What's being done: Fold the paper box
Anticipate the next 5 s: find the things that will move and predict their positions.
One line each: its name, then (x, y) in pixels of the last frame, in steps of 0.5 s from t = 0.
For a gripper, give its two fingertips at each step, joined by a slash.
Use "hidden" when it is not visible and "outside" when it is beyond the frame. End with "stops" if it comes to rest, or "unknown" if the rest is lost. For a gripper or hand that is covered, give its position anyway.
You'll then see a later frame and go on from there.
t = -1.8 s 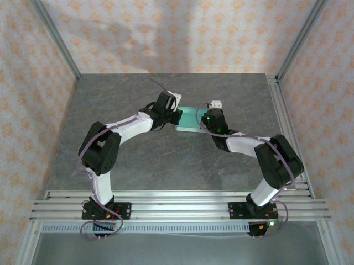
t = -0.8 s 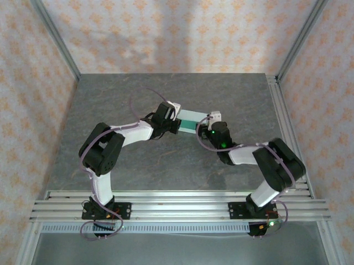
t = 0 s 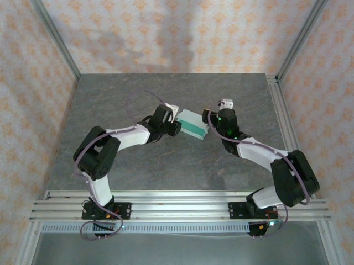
robot's left gripper: (172, 122)/(179, 125) (160, 116)/(176, 120) (169, 104)/(183, 104) (177, 121)/(182, 121) (177, 126)/(183, 126) (176, 124)/(181, 124) (177, 125)/(179, 125) (177, 124)/(178, 124) (176, 124)/(177, 123) (175, 124)/(176, 124) (162, 125)/(176, 124)
robot's right gripper: (207, 110)/(220, 111) (207, 118)/(219, 121) (206, 123)/(217, 126) (204, 123)/(213, 127) (204, 118)/(210, 122) (206, 119)/(213, 123) (206, 120)/(213, 124) (206, 118)/(214, 123) (203, 118)/(213, 124) (200, 114)/(205, 119) (200, 114)/(204, 119)

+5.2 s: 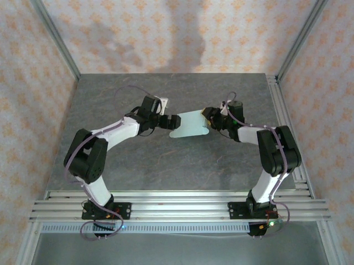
mint green paper box: (190, 124) (194, 120) (193, 116) (193, 116) (193, 116) (194, 118) (192, 119) (188, 129) (187, 140) (185, 145) (185, 145)
robot's left gripper: (162, 119)/(179, 121) (172, 118)/(187, 131) (174, 114)/(185, 129) (175, 111)/(183, 126) (177, 112)/(182, 122) (178, 116)/(181, 122) (177, 120)/(181, 126) (174, 129)/(178, 137) (173, 140)/(176, 147) (172, 142)/(175, 151) (172, 135)/(177, 153)
robot's right gripper: (202, 113)/(205, 117) (205, 109)/(208, 113) (206, 107)/(207, 112) (205, 107)/(206, 112) (205, 106)/(206, 112) (205, 107)/(206, 113) (212, 101)/(215, 112) (223, 104)/(230, 112) (221, 110)/(232, 115) (213, 120)/(224, 117) (213, 123)/(224, 117)

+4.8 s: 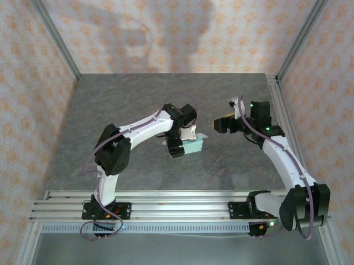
robot's left gripper: (172, 138)/(176, 154) (171, 130)/(178, 149) (156, 127)/(173, 141) (148, 130)/(166, 140) (151, 132)/(168, 142) (155, 131)/(172, 139) (166, 142)/(174, 147) (169, 145)/(173, 147) (173, 145)/(175, 146) (174, 145)/(176, 146) (174, 146)/(178, 147)
robot's right gripper: (213, 122)/(225, 118) (208, 132)/(218, 123) (205, 137)/(209, 131) (204, 135)/(206, 132) (205, 134)/(205, 134) stops

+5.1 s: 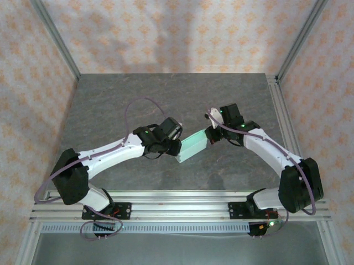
mint green paper box: (191, 146) (191, 146) (191, 146) (190, 145) (190, 144) (189, 141) (189, 141) (189, 141) (190, 141) (190, 140) (190, 137)
robot's left gripper: (174, 146)/(178, 147) (173, 147)/(177, 148) (173, 147)/(176, 148) (174, 147)/(174, 147) (176, 146)/(176, 146) (174, 141)/(174, 141) (173, 138)/(174, 138) (173, 138)/(174, 138) (174, 139)/(174, 139) (174, 139)/(174, 139) (174, 131)/(174, 131)

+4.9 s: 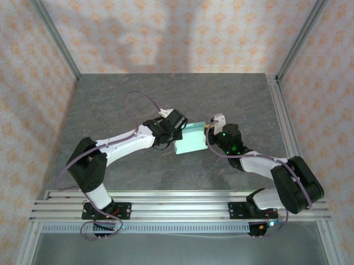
mint green paper box: (190, 138) (190, 135) (189, 132) (188, 129) (188, 130) (190, 130) (191, 132) stops
robot's left gripper: (174, 132)/(174, 132) (173, 129)/(173, 129) (173, 125)/(173, 125) (172, 121)/(172, 121) (171, 122)/(172, 122) (174, 123)/(174, 123) (174, 124)/(174, 124) (175, 126)/(175, 126) (174, 128)/(175, 128) stops
robot's right gripper: (205, 127)/(205, 127) (205, 124)/(205, 124) (204, 119)/(204, 119) (203, 117)/(204, 117) (202, 120)/(203, 120) (198, 124)/(207, 120) (207, 115)/(222, 113) (213, 106)/(225, 111) (208, 115)/(217, 121) (204, 120)/(213, 125) (201, 116)/(211, 122)

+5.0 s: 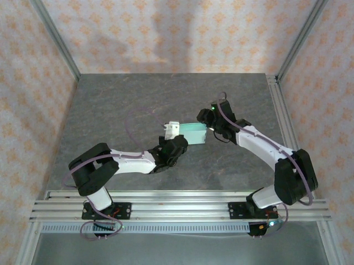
robot's left gripper: (173, 129)/(173, 129) (173, 130)/(173, 130) (172, 132)/(174, 132) (169, 134)/(178, 135) (161, 132)/(182, 135) (166, 125)/(183, 125) (168, 133)/(179, 132) (171, 132)/(180, 131) (166, 133)/(181, 131) (160, 131)/(170, 129) (164, 132)/(171, 130)
robot's right gripper: (201, 116)/(211, 122) (202, 121)/(208, 125) (202, 123)/(208, 127) (202, 123)/(208, 127) (201, 122)/(208, 127) (200, 122)/(208, 127) (199, 123)/(207, 128) (195, 122)/(205, 127) (194, 124)/(201, 127) stops

